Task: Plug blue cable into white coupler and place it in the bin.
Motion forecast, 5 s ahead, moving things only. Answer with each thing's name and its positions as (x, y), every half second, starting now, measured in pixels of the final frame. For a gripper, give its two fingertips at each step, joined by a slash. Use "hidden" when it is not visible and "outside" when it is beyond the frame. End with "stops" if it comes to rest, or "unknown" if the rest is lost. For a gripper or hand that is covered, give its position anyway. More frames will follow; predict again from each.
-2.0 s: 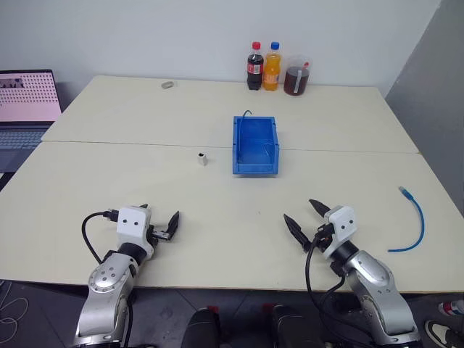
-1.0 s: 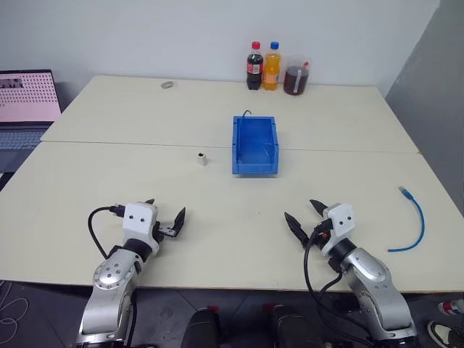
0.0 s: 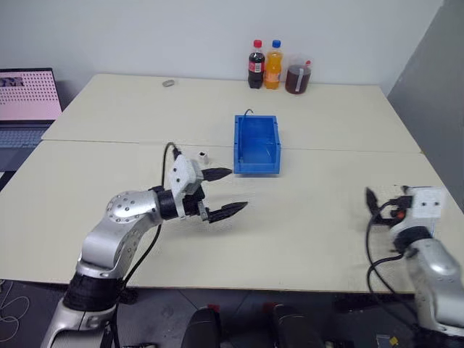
blue cable: hidden (420, 223) (423, 225) (342, 214) (261, 202) (252, 215) (254, 215) (256, 215) (257, 214) (272, 209) (297, 182)
left gripper: (233, 171)/(248, 203) (254, 181)/(263, 215) (252, 182)/(261, 215) (207, 198)/(220, 224) (161, 215)/(178, 232) (163, 210)/(181, 228) (189, 205)/(203, 228) (203, 206)/(211, 223) (211, 212)/(214, 219) (222, 214)/(224, 219) (237, 202)/(240, 206)
right gripper: (367, 187)/(402, 186) (408, 210)/(432, 198) (415, 215)/(420, 212) (328, 206)/(331, 203) (241, 197)/(243, 194) (234, 210)/(235, 199) (246, 229)/(249, 207) (247, 225)/(252, 204) (247, 223)/(253, 202) (250, 221)/(260, 202) (241, 200)/(253, 189)

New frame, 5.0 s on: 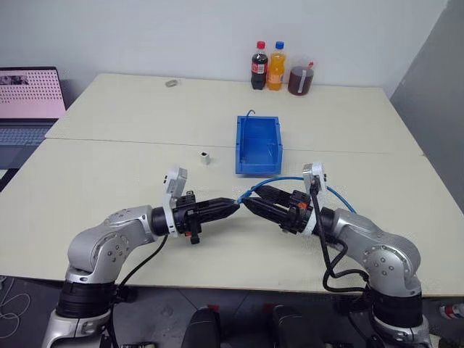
blue cable: (297, 182) (297, 181) (300, 175) (292, 179) (294, 176) (295, 176) (295, 176) (296, 176) (312, 184) (315, 189) (301, 193)
white coupler: (205, 158) (205, 158) (205, 158) (203, 158) (208, 157) (206, 157) (206, 157) (206, 157) (205, 179) (216, 207) (229, 228)
left gripper: (237, 202)/(240, 206) (239, 202)/(241, 206) (237, 200)/(240, 205) (217, 193)/(228, 208) (184, 164)/(207, 177) (197, 157)/(219, 167) (201, 152)/(224, 162) (204, 154)/(214, 158) (207, 176)/(214, 183) (221, 205)/(225, 215) (235, 227)/(235, 238)
right gripper: (241, 200)/(253, 189) (240, 195)/(245, 189) (241, 191)/(244, 187) (237, 194)/(239, 191) (240, 191)/(243, 186) (241, 189)/(244, 186) (242, 189)/(244, 185) (242, 189)/(244, 185) (253, 199)/(255, 195) (253, 209)/(256, 203) (241, 216)/(243, 211)

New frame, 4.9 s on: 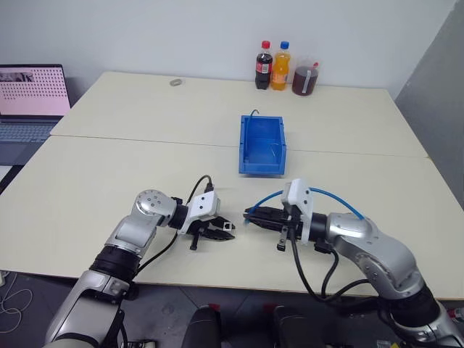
blue cable: (303, 193) (291, 195) (279, 198) (274, 198) (272, 196) (268, 195) (269, 197) (278, 200) (296, 179) (314, 158) (303, 116)
white coupler: (228, 228) (229, 227) (230, 227) (232, 227) (233, 227) (235, 225) (236, 225) (237, 222) (241, 202) (244, 182) (261, 151)
left gripper: (235, 227)/(235, 238) (235, 227)/(236, 237) (236, 226)/(237, 236) (237, 226)/(239, 236) (239, 225)/(240, 236) (240, 225)/(242, 234) (241, 225)/(242, 234) (238, 219)/(241, 230) (223, 194)/(233, 212) (208, 169)/(224, 194) (217, 151)/(236, 175)
right gripper: (243, 216)/(245, 210) (236, 218)/(237, 212) (228, 220)/(229, 214) (227, 220)/(228, 213) (227, 218)/(229, 212) (228, 216)/(229, 210) (229, 216)/(231, 210) (234, 214)/(236, 208) (247, 192)/(249, 187) (260, 170)/(262, 165) (275, 135)/(283, 126)

